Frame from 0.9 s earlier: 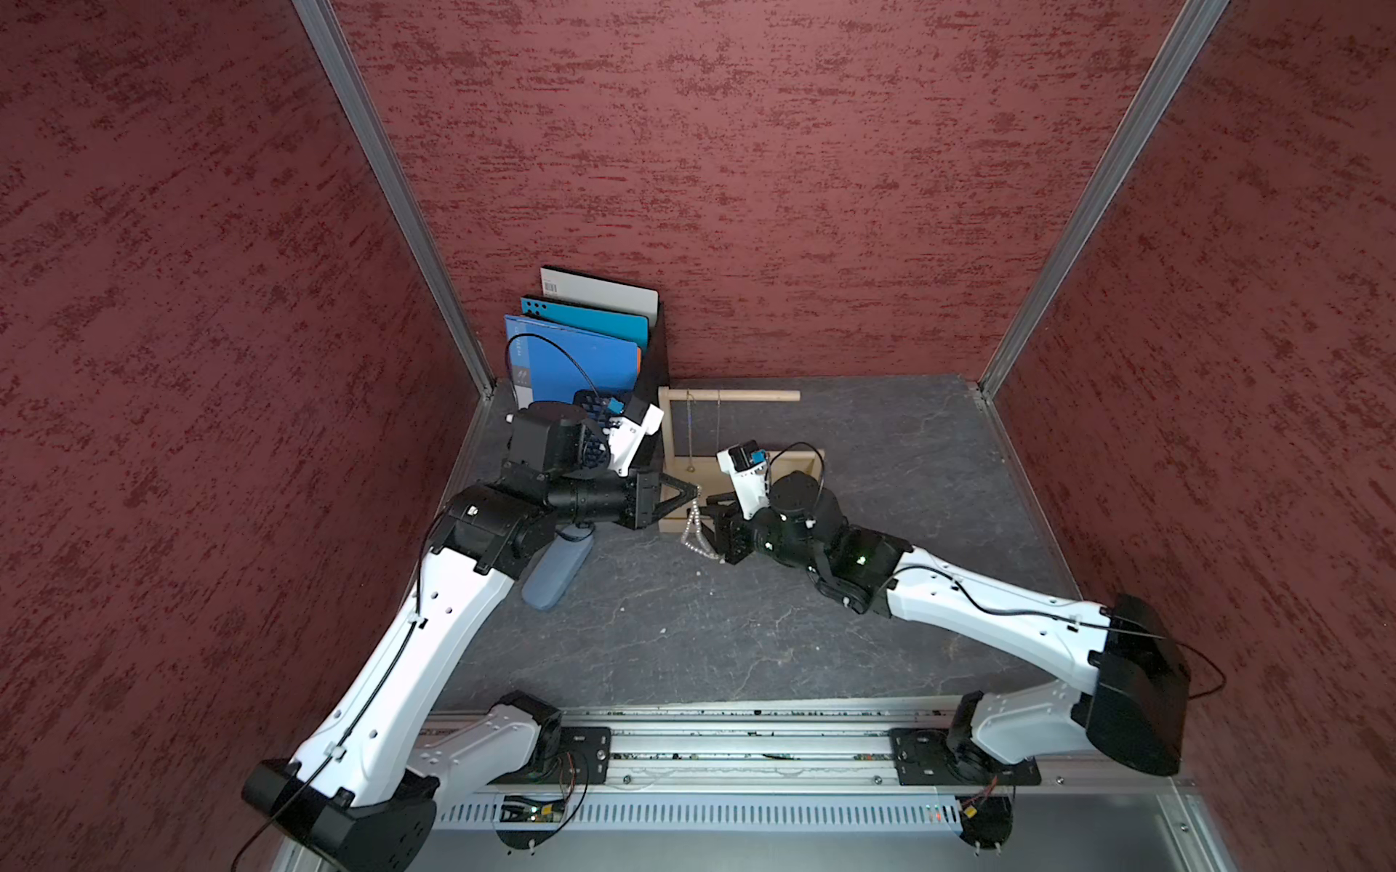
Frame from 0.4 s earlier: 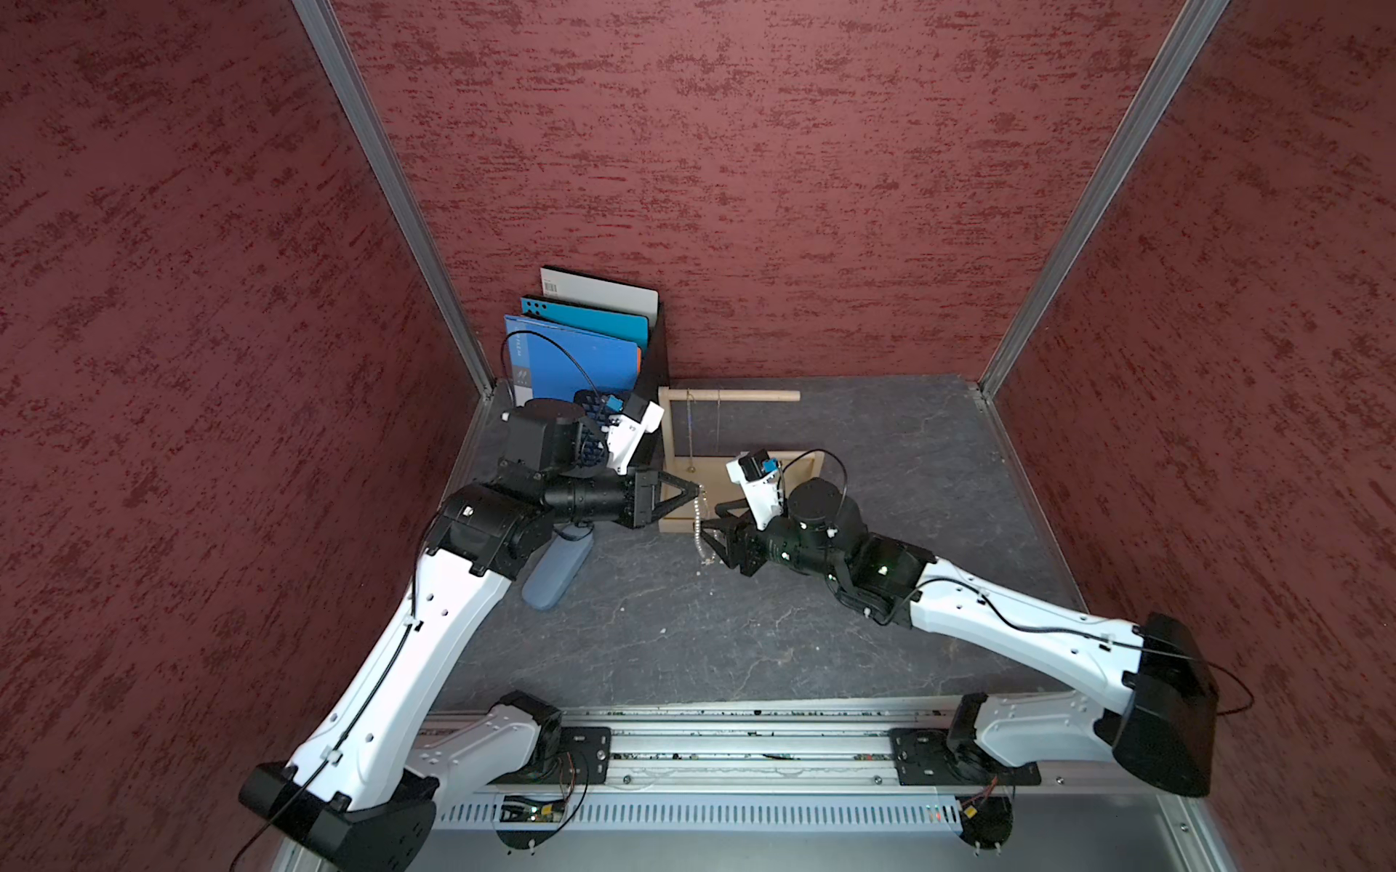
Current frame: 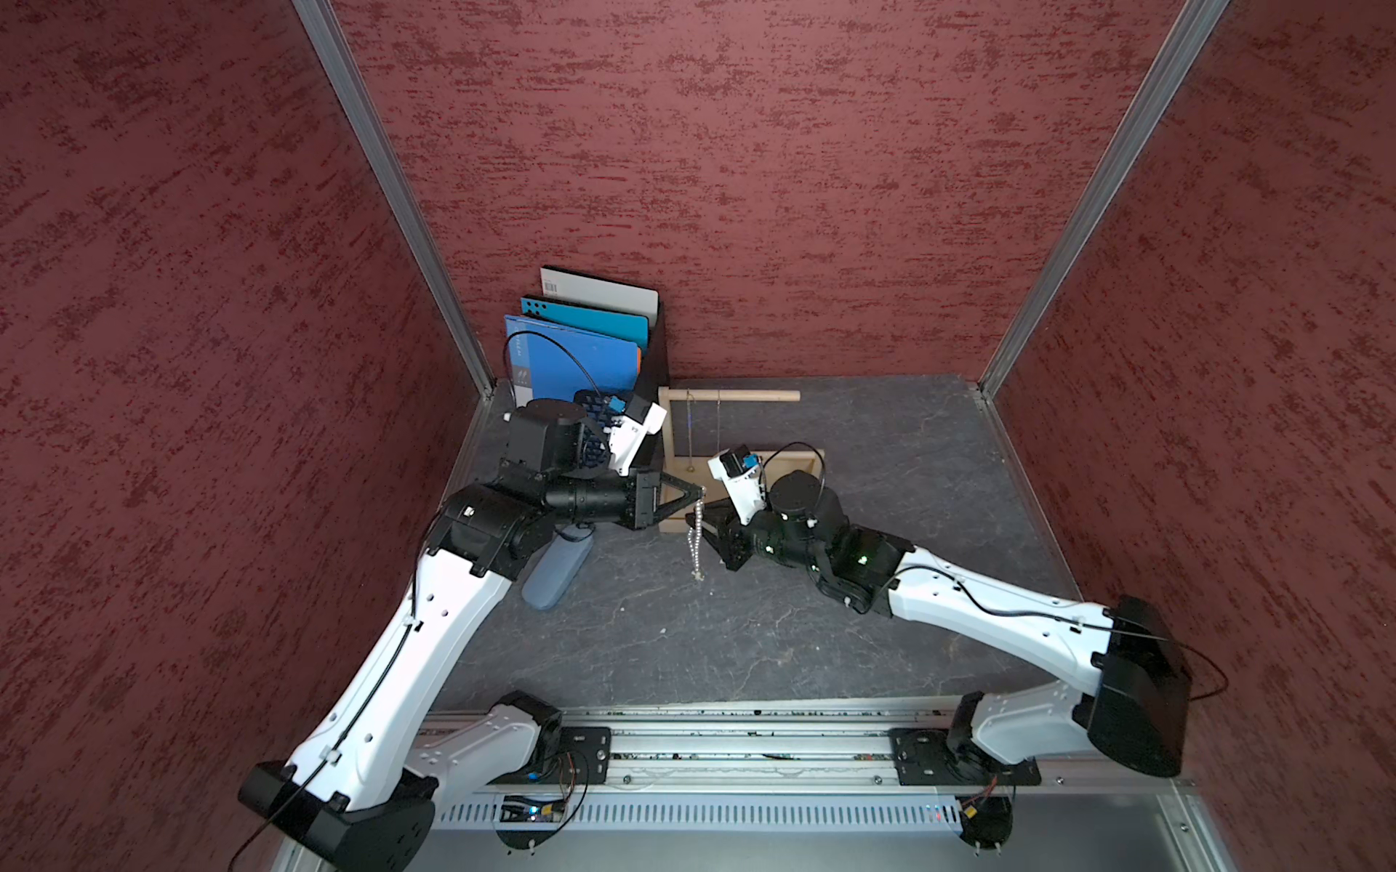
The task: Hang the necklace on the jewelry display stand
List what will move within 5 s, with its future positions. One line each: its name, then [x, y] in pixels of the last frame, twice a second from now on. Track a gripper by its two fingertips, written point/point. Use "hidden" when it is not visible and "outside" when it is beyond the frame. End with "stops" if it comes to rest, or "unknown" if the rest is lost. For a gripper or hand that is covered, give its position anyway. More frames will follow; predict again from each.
pearl necklace: [696, 541] [705, 520] [728, 482] [750, 449] [772, 425] [795, 404] [802, 392] [800, 397] [770, 405] [755, 412] [750, 418]
robot's left gripper: [697, 493]/[698, 494] [698, 496]/[698, 496] [711, 485]/[712, 485] [729, 451]/[730, 451] [754, 419]/[755, 419] [788, 398]/[789, 398] [790, 386]/[791, 386] [796, 393]/[797, 393] [767, 393]/[767, 393] [758, 401]/[758, 401] [750, 406]/[751, 406]
robot's right gripper: [688, 517]/[696, 511] [710, 492]/[713, 490] [740, 444]/[743, 442] [761, 413]/[764, 411] [788, 384]/[791, 383] [816, 359]/[820, 359] [815, 355]/[818, 354] [810, 359]/[813, 358] [778, 364]/[781, 364] [758, 368]/[760, 368] [753, 370]/[756, 370]

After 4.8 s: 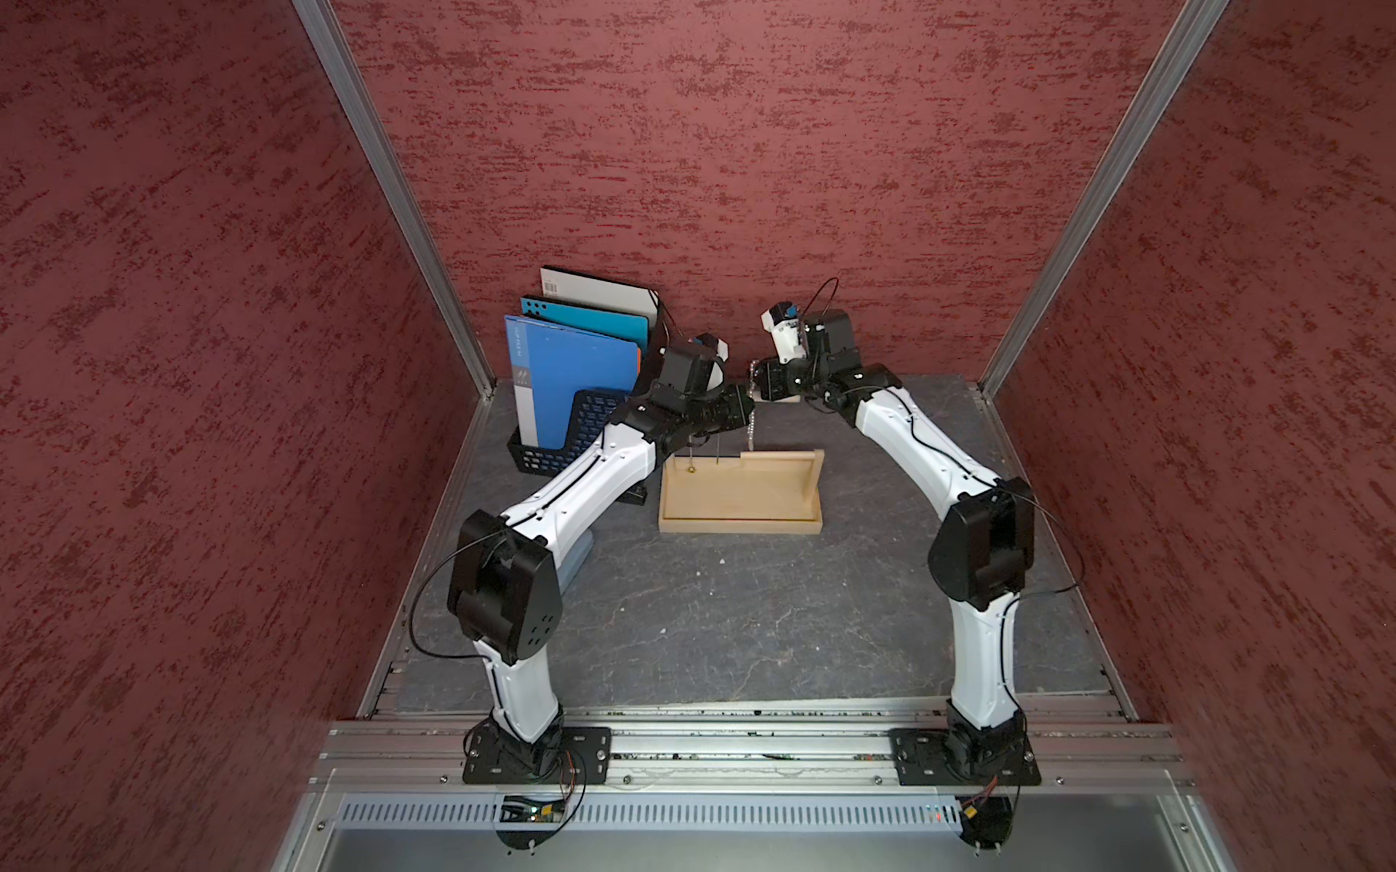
robot's left gripper: [752, 405]/[753, 405] [752, 408]/[753, 408] [749, 418]/[752, 418] [745, 417]/[752, 416] [730, 402]/[741, 401] [611, 406]/[637, 404] [532, 503]/[586, 488] [531, 519]/[585, 510] [533, 517]/[584, 509] [536, 498]/[586, 492] [552, 491]/[600, 490]
robot's right gripper: [754, 370]/[757, 369] [752, 372]/[758, 370] [753, 373]/[760, 369] [760, 364]/[767, 361] [793, 365]/[808, 359] [852, 428]/[910, 419] [893, 478]/[953, 482] [897, 491]/[955, 495] [904, 487]/[959, 495] [893, 486]/[945, 490] [891, 483]/[943, 487]

